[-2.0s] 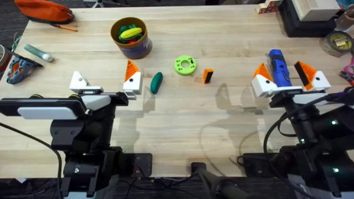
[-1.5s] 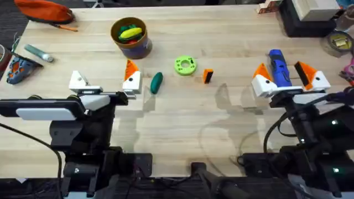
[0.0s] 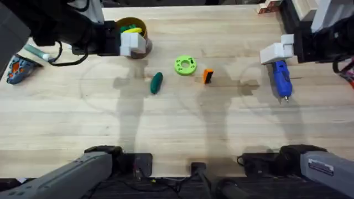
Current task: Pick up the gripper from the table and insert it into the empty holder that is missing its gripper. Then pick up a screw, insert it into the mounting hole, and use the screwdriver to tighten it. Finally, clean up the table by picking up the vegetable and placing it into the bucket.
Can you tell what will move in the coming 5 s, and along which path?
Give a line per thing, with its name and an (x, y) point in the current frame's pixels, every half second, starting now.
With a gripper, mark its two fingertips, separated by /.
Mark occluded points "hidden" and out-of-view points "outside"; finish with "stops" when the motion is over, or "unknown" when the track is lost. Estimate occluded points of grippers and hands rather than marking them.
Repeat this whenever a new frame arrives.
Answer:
left gripper: (90, 49)/(137, 55) (112, 56)/(152, 67) (133, 63)/(165, 81) (138, 70)/(167, 89) (145, 75)/(160, 90) (147, 76)/(158, 90) (143, 71)/(160, 85) (135, 59)/(166, 75) (125, 50)/(168, 64) (105, 42)/(158, 49) (79, 35)/(143, 33)

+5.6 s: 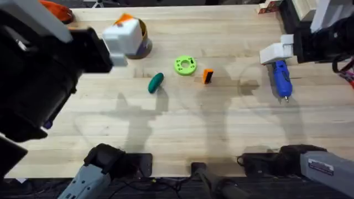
left gripper: (49, 27)/(125, 14) (27, 9)/(107, 7) (73, 37)/(142, 37) (88, 46)/(152, 54) (105, 52)/(162, 66) (128, 63)/(176, 87) (139, 71)/(181, 103) (147, 77)/(184, 116) (147, 77)/(184, 116) (146, 76)/(183, 114) (146, 76)/(183, 113)

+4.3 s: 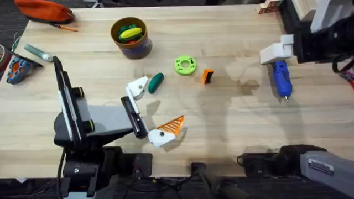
right gripper: (268, 62)/(316, 62) (268, 62)/(316, 62) (268, 62)/(316, 62) (268, 62)/(316, 62) (264, 63)/(310, 63) (253, 64)/(295, 66) (242, 66)/(281, 69) (217, 63)/(254, 64) (200, 64)/(236, 62) (202, 68)/(234, 68) (199, 75)/(228, 74)

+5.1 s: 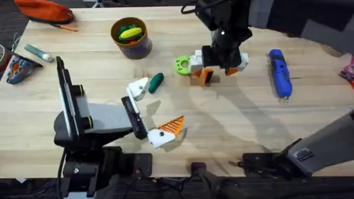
loose orange gripper finger: (208, 76) (208, 76) (208, 76) (208, 76) (208, 76) (208, 76) (208, 76) (210, 72) (217, 52) (210, 53) (198, 60)
right gripper: (198, 76)/(227, 75) (196, 79)/(221, 77) (198, 80)/(219, 78) (200, 79)/(218, 77) (203, 76)/(215, 75) (205, 76)/(213, 75) (206, 76)/(213, 75) (208, 71)/(214, 72) (216, 50)/(221, 53) (211, 51)/(215, 55) (203, 57)/(206, 62)

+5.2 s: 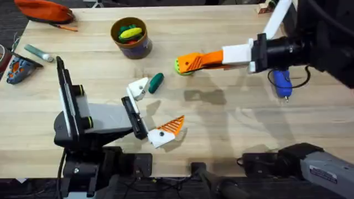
loose orange gripper finger: (193, 62) (190, 77) (182, 78) (173, 81) (166, 85) (162, 87) (159, 88) (157, 88) (157, 87) (155, 87) (153, 88)
right gripper: (200, 59)/(202, 65) (199, 73)/(201, 79) (191, 73)/(193, 80) (181, 75)/(184, 82) (175, 79)/(178, 86) (170, 81)/(174, 88) (167, 82)/(171, 89) (165, 81)/(169, 88) (165, 80)/(169, 87) (163, 80)/(167, 87) (160, 81)/(164, 88)

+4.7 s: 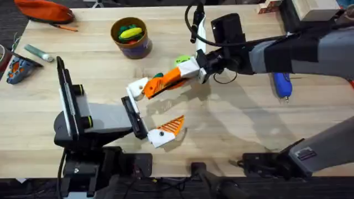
loose orange gripper finger: (154, 87) (152, 88) (150, 89) (149, 89) (148, 89) (146, 88) (145, 88) stops
left gripper: (147, 77)/(184, 115) (147, 77)/(184, 115) (147, 77)/(184, 115) (147, 77)/(184, 115) (147, 77)/(184, 114) (145, 76)/(182, 112) (143, 76)/(182, 110) (143, 76)/(182, 110) (142, 75)/(181, 108) stops
right gripper: (162, 80)/(166, 87) (159, 81)/(163, 88) (157, 82)/(161, 90) (155, 82)/(160, 89) (154, 82)/(158, 89) (152, 81)/(156, 88) (150, 80)/(155, 88) (150, 80)/(154, 88) stops

